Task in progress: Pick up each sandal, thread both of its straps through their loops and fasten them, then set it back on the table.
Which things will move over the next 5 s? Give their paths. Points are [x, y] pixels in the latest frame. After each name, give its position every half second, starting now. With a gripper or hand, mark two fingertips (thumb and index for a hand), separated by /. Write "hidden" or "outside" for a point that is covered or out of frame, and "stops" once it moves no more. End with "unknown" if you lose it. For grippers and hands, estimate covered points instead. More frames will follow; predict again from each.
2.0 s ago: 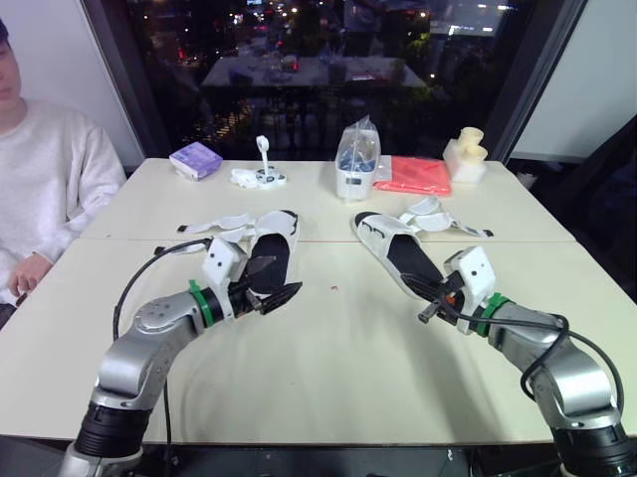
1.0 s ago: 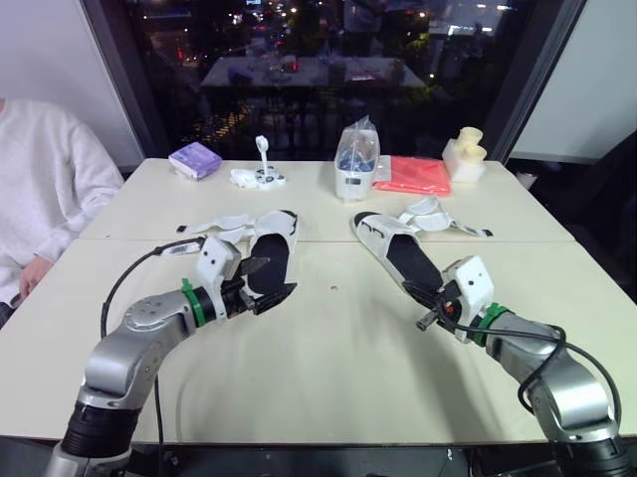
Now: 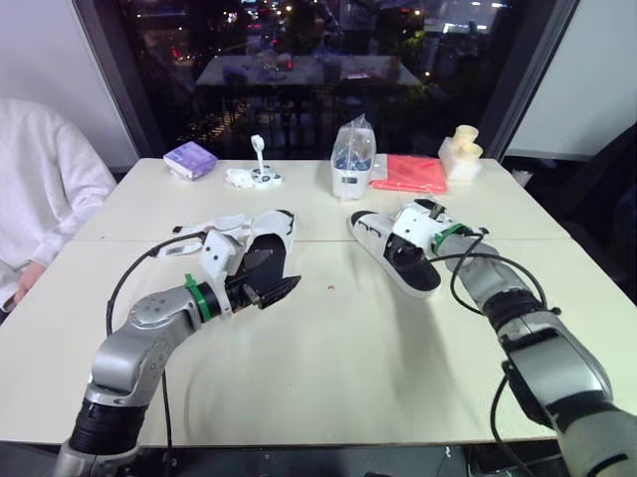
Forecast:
white sandal with black insole: [400, 249] [382, 271] [364, 293] [351, 317] [353, 326] stops
left gripper: [274, 250]/[302, 276] [275, 248]/[303, 273] [277, 246]/[304, 270] [278, 243]/[305, 266] [277, 250]/[302, 276] [279, 274]/[296, 307] [303, 308]/[307, 321] [315, 324]/[314, 330] [317, 326]/[316, 332] stops
right gripper: [384, 252]/[397, 240] [369, 268]/[378, 261] [353, 284]/[359, 283] [341, 302]/[345, 307] [348, 309]/[354, 320] [368, 294]/[382, 321] [378, 286]/[396, 271] [363, 283]/[374, 271] [340, 263]/[349, 273] [329, 230]/[343, 250] [329, 224]/[340, 239]

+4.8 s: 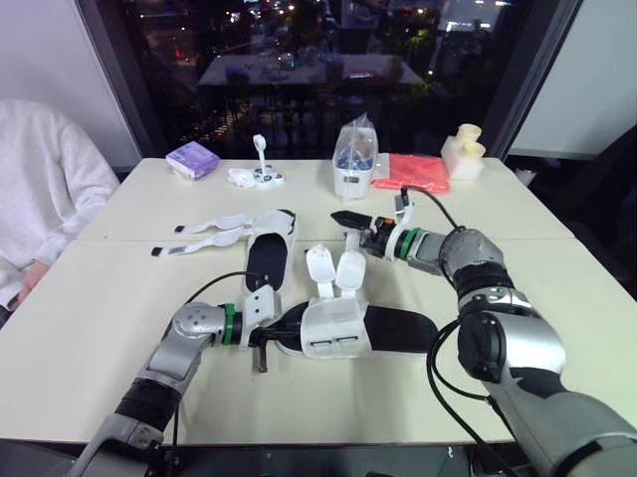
white sandal with black insole: [353, 326] [353, 326] [353, 326] [355, 331] [356, 334] [356, 334] [356, 334] [357, 334] [358, 333] [358, 333] [362, 340]
right gripper: [330, 215]/[343, 235] [326, 237]/[335, 246] [321, 259]/[326, 258] [358, 367]/[353, 322] [392, 436]/[385, 374] [347, 410]/[358, 382] [323, 396]/[330, 389] [329, 366]/[334, 363] [340, 333]/[344, 330] [346, 311]/[350, 308] [344, 310]/[348, 307]

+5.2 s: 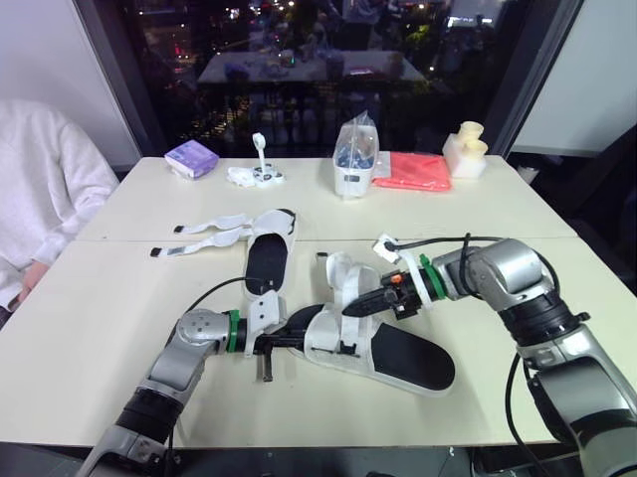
white sandal with black insole: [364, 345] [364, 345] [366, 345] [367, 345] [369, 347] [369, 347] [374, 344] [379, 341] [387, 331] [389, 332] [383, 330]
left gripper: [320, 337]/[320, 343] [320, 337]/[320, 343] [322, 338]/[321, 344] [322, 338]/[321, 344] [323, 338]/[322, 344] [323, 338]/[322, 344] [330, 341]/[329, 347] [337, 344]/[335, 350] [350, 342]/[348, 348] [352, 340]/[350, 346] [345, 344]/[343, 350]
right gripper: [341, 313]/[345, 310] [341, 321]/[345, 318] [349, 315]/[352, 312] [349, 316]/[353, 313] [354, 322]/[358, 319] [344, 351]/[348, 347] [361, 373]/[370, 358] [378, 395]/[391, 370] [368, 384]/[381, 366] [376, 374]/[380, 370] [370, 379]/[374, 375]
person's hand: [17, 289]/[19, 303] [18, 288]/[20, 302] [19, 287]/[21, 302] [19, 287]/[21, 302] [19, 287]/[21, 302] [19, 287]/[21, 302] [27, 283]/[29, 299] [36, 279]/[37, 296] [38, 279]/[38, 295] [40, 279]/[43, 292] [32, 282]/[35, 296]

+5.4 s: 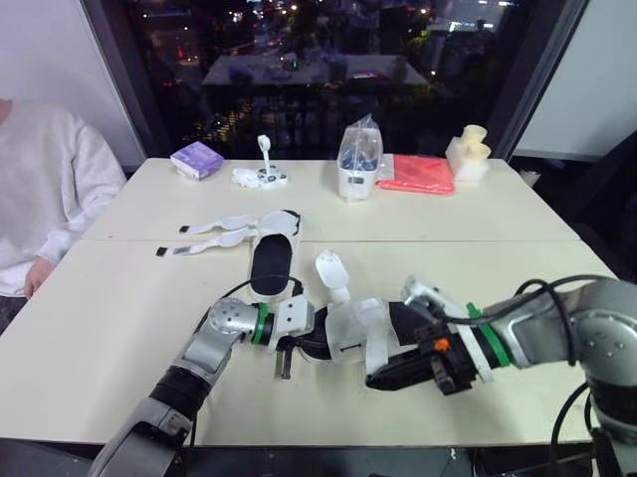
right gripper: [365, 384]/[369, 379] [366, 345]/[370, 341] [350, 307]/[355, 305] [357, 285]/[362, 286] [361, 272]/[366, 276] [358, 270]/[361, 272] [343, 256]/[346, 250] [343, 260]/[346, 255] [348, 286]/[351, 282] [351, 299]/[365, 277] [332, 290]/[342, 275]
person's hand: [26, 284]/[29, 299] [31, 282]/[33, 297] [30, 283]/[32, 298] [12, 307]/[12, 322] [1, 321]/[0, 337] stops

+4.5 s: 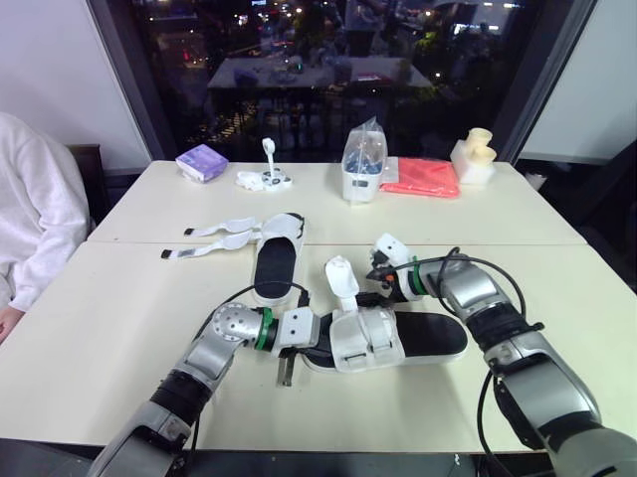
right gripper: [351, 299]/[365, 277] [332, 290]/[342, 275] [312, 281]/[319, 272] [293, 272]/[296, 269] [304, 298]/[307, 295] [316, 324]/[319, 321] [335, 354]/[338, 344] [365, 391]/[370, 364] [395, 427]/[402, 385] [369, 375]/[374, 351] [343, 323]/[347, 318]

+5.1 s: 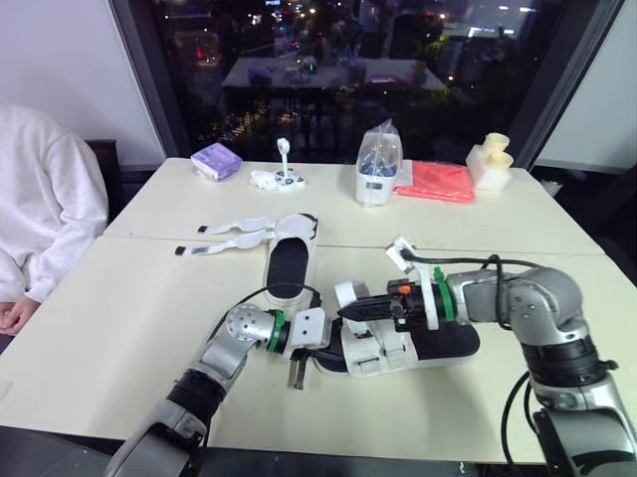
right gripper: [337, 313]/[341, 311] [342, 326]/[346, 323] [351, 335]/[355, 332] [346, 337]/[350, 334] [344, 339]/[348, 336] [345, 342]/[349, 339] [346, 345]/[350, 342] [350, 356]/[354, 343] [363, 402]/[369, 341] [378, 417]/[385, 364] [379, 406]/[389, 362]

